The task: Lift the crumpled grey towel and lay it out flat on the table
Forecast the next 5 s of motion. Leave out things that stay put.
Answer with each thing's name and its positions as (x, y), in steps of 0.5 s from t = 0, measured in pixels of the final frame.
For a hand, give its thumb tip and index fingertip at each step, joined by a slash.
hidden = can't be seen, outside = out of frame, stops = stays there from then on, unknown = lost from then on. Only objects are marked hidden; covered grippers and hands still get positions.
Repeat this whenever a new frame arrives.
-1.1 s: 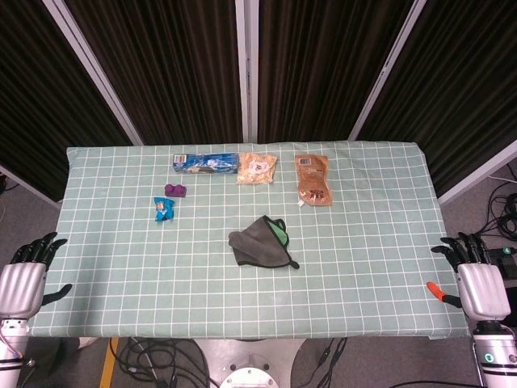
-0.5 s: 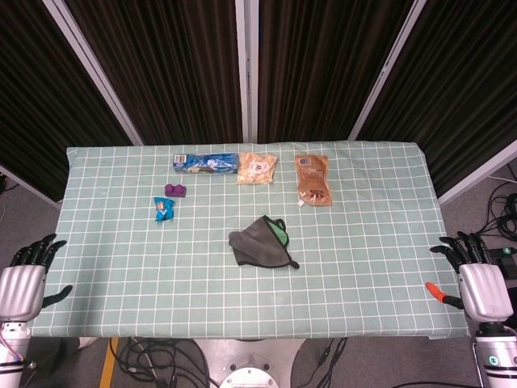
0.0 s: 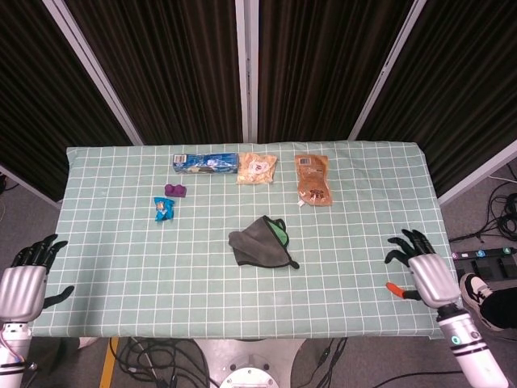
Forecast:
grey towel: (261, 243) (261, 243) (261, 243) (260, 243) (257, 243) (253, 242) (253, 236) (259, 218) (246, 209) (240, 212) (240, 215)
left robot hand: (73, 288)/(67, 242) (70, 287)/(64, 242) (70, 286)/(64, 241) (69, 287)/(63, 242) (69, 287)/(63, 242) (77, 281)/(71, 235) (107, 265)/(103, 221) (158, 253)/(158, 213) (204, 244)/(204, 209) (221, 237)/(212, 211) (221, 242)/(210, 218)
right robot hand: (387, 285)/(385, 262) (327, 271)/(321, 251) (296, 267)/(290, 251) (283, 265)/(277, 250) (277, 261)/(271, 249) (268, 254)/(264, 246) (258, 235)/(254, 227) (252, 202)/(249, 194) (240, 188)/(238, 179) (223, 193)/(220, 184) (226, 200)/(223, 191)

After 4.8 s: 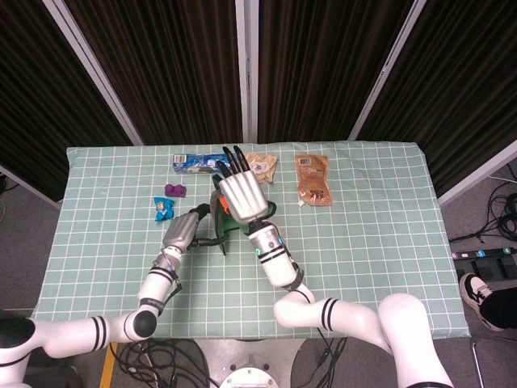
grey towel: (239, 213) (241, 218) (244, 220) (250, 223) (240, 210) (239, 210) (245, 224) (253, 246) (255, 256) stops
left robot hand: (225, 238)/(210, 212) (215, 249)/(211, 228) (212, 242)/(210, 230) (200, 236)/(198, 230) (185, 204)/(183, 198) (188, 217)/(185, 212) (199, 246)/(198, 238) (212, 279)/(221, 256) (203, 278)/(214, 235) (148, 262)/(144, 217) (101, 268)/(89, 225)
right robot hand: (221, 198)/(217, 189) (234, 203)/(232, 193) (246, 213)/(243, 203) (265, 216)/(263, 205) (273, 201)/(274, 192) (284, 209)/(284, 200) (294, 234)/(292, 225) (297, 269)/(295, 246) (312, 277)/(308, 239) (365, 264)/(363, 232) (406, 271)/(410, 235)

